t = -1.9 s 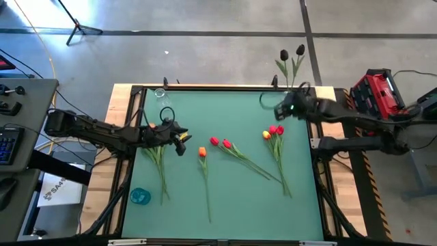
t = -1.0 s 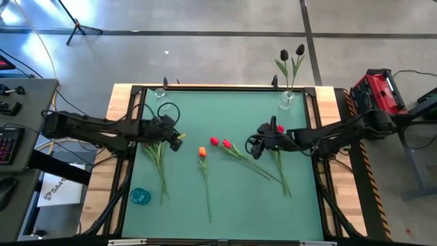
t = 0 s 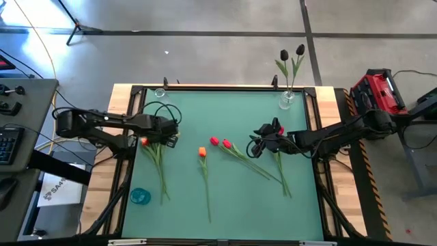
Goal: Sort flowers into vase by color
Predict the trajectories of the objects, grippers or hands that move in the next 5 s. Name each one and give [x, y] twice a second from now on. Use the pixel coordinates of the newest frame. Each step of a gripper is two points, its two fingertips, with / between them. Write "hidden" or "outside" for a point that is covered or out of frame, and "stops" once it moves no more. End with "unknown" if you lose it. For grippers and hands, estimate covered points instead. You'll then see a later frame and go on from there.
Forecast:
black tulip: [160, 164] [162, 163] [165, 153] [190, 140] [208, 136] [216, 138] [217, 137] [221, 130] [239, 109] [271, 91] [290, 75]
orange tulip: [206, 180] [206, 180] [206, 180] [206, 180] [210, 180] [214, 179] stops
robot's left gripper: [159, 137]/[163, 139] [164, 136]/[167, 138] [176, 135]/[177, 135] [198, 120]/[198, 120] [215, 125]/[215, 125] [219, 127]/[219, 127] [219, 127]/[219, 127] [215, 124]/[215, 127] [207, 122]/[208, 127] stops
robot's right gripper: [250, 136]/[253, 132] [250, 136]/[253, 132] [245, 140]/[248, 137] [229, 147]/[231, 143] [220, 149]/[223, 140] [212, 142]/[215, 136] [213, 138]/[213, 137] [216, 130]/[216, 130] [234, 112]/[234, 112] [272, 94]/[272, 94] [297, 81]/[297, 81]

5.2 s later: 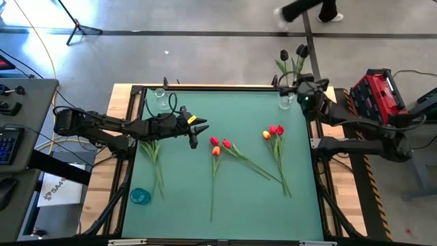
black tulip: [299, 67] [296, 65] [293, 70] [291, 73] stops
robot's left gripper: [207, 122]/[209, 126] [207, 122]/[208, 126] [206, 122]/[208, 127] [206, 122]/[208, 127] [205, 124]/[207, 128] [202, 127]/[203, 131] [181, 132]/[183, 135] [158, 136]/[162, 138] [150, 143]/[154, 145] stops
robot's right gripper: [297, 73]/[297, 73] [295, 69]/[295, 69] [292, 80]/[294, 80] [290, 77]/[300, 77] [277, 95]/[285, 92] [255, 118]/[263, 112] [237, 132]/[243, 125] [234, 127]/[240, 121] stops

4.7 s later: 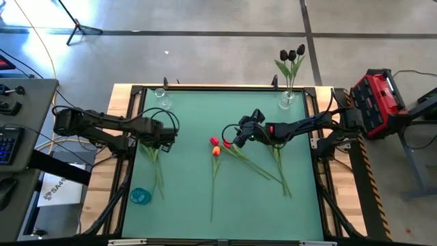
black tulip: [156, 157] [157, 156] [166, 150] [174, 144] [183, 139] [195, 138] [207, 136] [218, 135] [231, 119] [244, 102] [263, 89]
orange tulip: [157, 153] [157, 153] [160, 150] [162, 148] [165, 145] [171, 142] [177, 140] [183, 137] stops
robot's left gripper: [152, 141]/[155, 143] [152, 142]/[155, 143] [154, 142]/[155, 143] [165, 138]/[165, 138] [194, 122]/[194, 122] [216, 120]/[216, 120] [221, 122]/[221, 123] [221, 125]/[221, 125] [217, 119]/[217, 120] [209, 119]/[210, 121] [203, 122]/[204, 124]
robot's right gripper: [235, 128]/[240, 121] [235, 128]/[241, 122] [235, 129]/[241, 123] [230, 135]/[235, 129] [215, 139]/[218, 131] [214, 141]/[217, 133] [215, 139]/[219, 131] [215, 141]/[216, 138] [218, 133]/[218, 133] [240, 110]/[240, 110] [277, 88]/[277, 88]

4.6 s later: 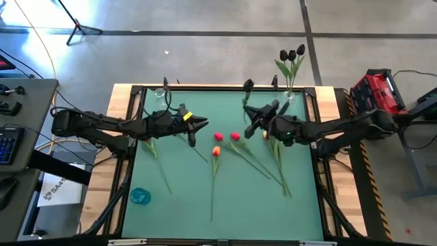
black tulip: [247, 98] [267, 87] [287, 76] [299, 70] [298, 74] [294, 72] stops
robot's left gripper: [207, 120]/[208, 123] [203, 122]/[204, 125] [201, 121]/[202, 124] [200, 120]/[201, 123] [199, 118]/[201, 121] [201, 121]/[202, 124] [202, 126]/[203, 128] [205, 124]/[206, 126] [206, 128]/[207, 130] [209, 133]/[209, 136] [209, 131]/[209, 134]
robot's right gripper: [244, 107]/[244, 107] [280, 86]/[280, 86] [295, 73]/[295, 73] [294, 75]/[294, 75] [295, 79]/[297, 79] [284, 81]/[293, 80] [269, 93]/[277, 90] [249, 119]/[254, 112] [242, 139]/[246, 132] [240, 143]/[243, 139] [240, 139]/[240, 139]

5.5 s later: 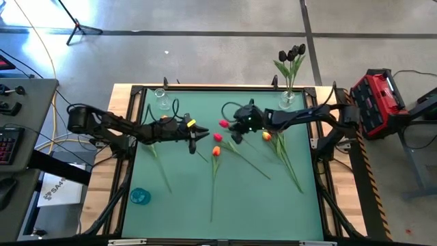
red tulip: [245, 141] [221, 122] [220, 126] [221, 135] [209, 114] [176, 75] [156, 63] [150, 66] [151, 74] stops
robot's left gripper: [209, 131]/[209, 133] [210, 124]/[211, 127] [217, 122]/[218, 129] [222, 129]/[222, 135] [216, 118]/[216, 118] [176, 69]/[176, 69] [153, 59]/[153, 59] [152, 67]/[152, 67] [154, 80]/[158, 81] [150, 74]/[157, 76] [162, 83]/[167, 89]
robot's right gripper: [228, 128]/[228, 128] [216, 109]/[216, 109] [215, 116]/[215, 116] [214, 123]/[214, 123] [218, 122]/[219, 117] [229, 130]/[232, 123] [229, 131]/[232, 124] [229, 131]/[233, 124] [232, 139]/[236, 133] [229, 145]/[232, 139] [225, 141]/[227, 135]

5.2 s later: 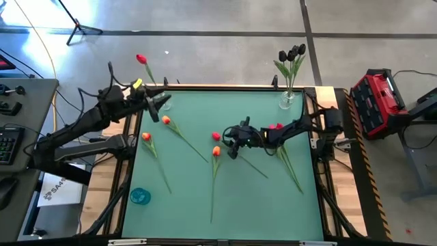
red tulip: [238, 154] [238, 154] [230, 144] [221, 134] [218, 133] [216, 135] [213, 130] [189, 110] [164, 89] [146, 72] [149, 73]
robot's left gripper: [168, 89]/[172, 96] [180, 104]/[183, 110] [188, 116]/[190, 123] [194, 121]/[197, 127] [208, 129]/[209, 137] [221, 135]/[221, 144] [220, 134]/[220, 135] [194, 115]/[194, 115] [160, 81]/[160, 81] [149, 70]/[149, 70] [149, 74]/[149, 74]
robot's right gripper: [222, 140]/[224, 136] [221, 143]/[223, 139] [218, 141]/[218, 140] [209, 122]/[209, 122] [206, 123]/[206, 123] [206, 129]/[206, 129] [205, 128]/[205, 127] [216, 121]/[219, 113] [230, 123]/[234, 117] stops

